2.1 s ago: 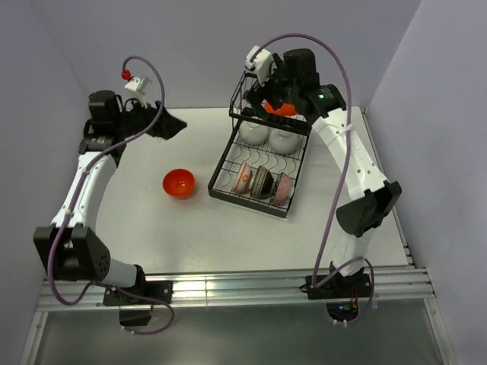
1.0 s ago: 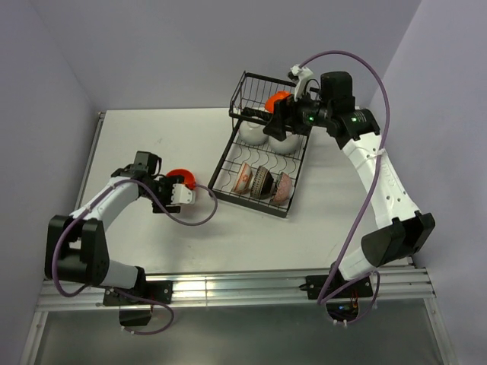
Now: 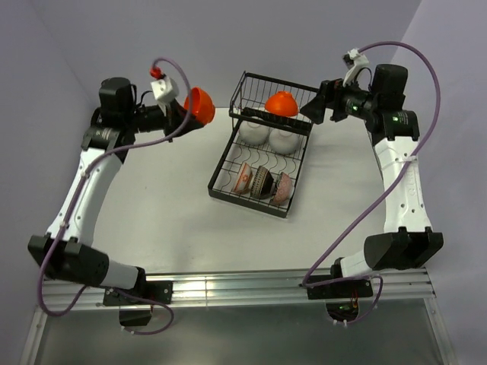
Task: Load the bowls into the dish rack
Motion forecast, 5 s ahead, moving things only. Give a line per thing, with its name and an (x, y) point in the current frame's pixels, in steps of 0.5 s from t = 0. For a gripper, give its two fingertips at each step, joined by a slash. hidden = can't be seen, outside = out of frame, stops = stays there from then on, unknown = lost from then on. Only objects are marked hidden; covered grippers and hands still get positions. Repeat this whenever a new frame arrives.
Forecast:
orange bowl: (200, 106) (233, 91) (242, 88) (239, 85) (237, 83) (249, 87) (256, 95) stops
robot's left gripper: (203, 123)/(203, 123) (233, 85)/(233, 85) (246, 83)/(246, 83) (234, 82)/(234, 82) (236, 75)/(236, 74) (246, 78)/(246, 78) (255, 86)/(255, 86) stops
robot's right gripper: (300, 110)/(321, 103) (305, 104)/(324, 99) (275, 90)/(275, 90) (259, 87)/(259, 87) (266, 99)/(266, 99) (269, 94)/(276, 92) (277, 84)/(303, 75) (264, 97)/(283, 83) (257, 103)/(277, 88) (248, 106)/(267, 89) (250, 106)/(266, 92)

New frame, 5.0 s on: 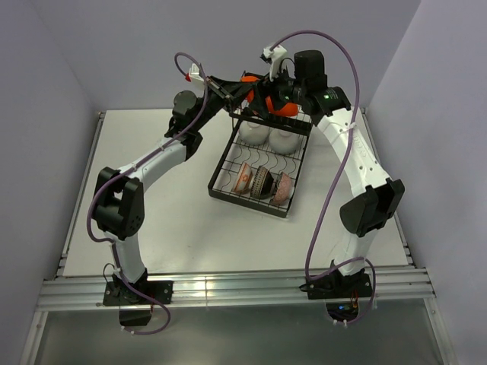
orange bowl: (253, 92) (255, 92) (257, 93) (259, 94) (262, 94) (260, 100) stops
orange bowl: (282, 104) (282, 104) (282, 104) (282, 104) (285, 105) (292, 107) stops
robot's left gripper: (254, 84)/(254, 84) (254, 86)/(254, 83) (251, 88)/(251, 78) (243, 94)/(242, 78) (228, 96)/(226, 78) (220, 95)/(218, 76) (219, 96)/(217, 77) (218, 96)/(216, 77) (216, 96)/(215, 78) (211, 97)/(210, 79) (210, 97)/(208, 80)
robot's right gripper: (250, 106)/(266, 91) (252, 105)/(266, 90) (256, 104)/(270, 88) (258, 104)/(272, 88) (260, 104)/(273, 88) (261, 110)/(272, 91) (261, 112)/(271, 93) (259, 112)/(271, 88) (256, 105)/(267, 86) (257, 101)/(257, 101) (260, 103)/(260, 103)

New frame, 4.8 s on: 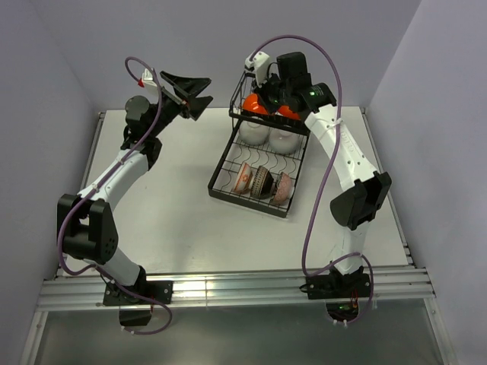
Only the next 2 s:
robot's left gripper: (211, 97)/(209, 80) (208, 96)/(206, 79) (208, 96)/(206, 79) (190, 105)/(200, 94) (137, 139)/(158, 134)
robot's right gripper: (259, 102)/(259, 102) (260, 107)/(260, 107) (259, 107)/(259, 107) (278, 88)/(286, 82) (315, 162)/(337, 155)

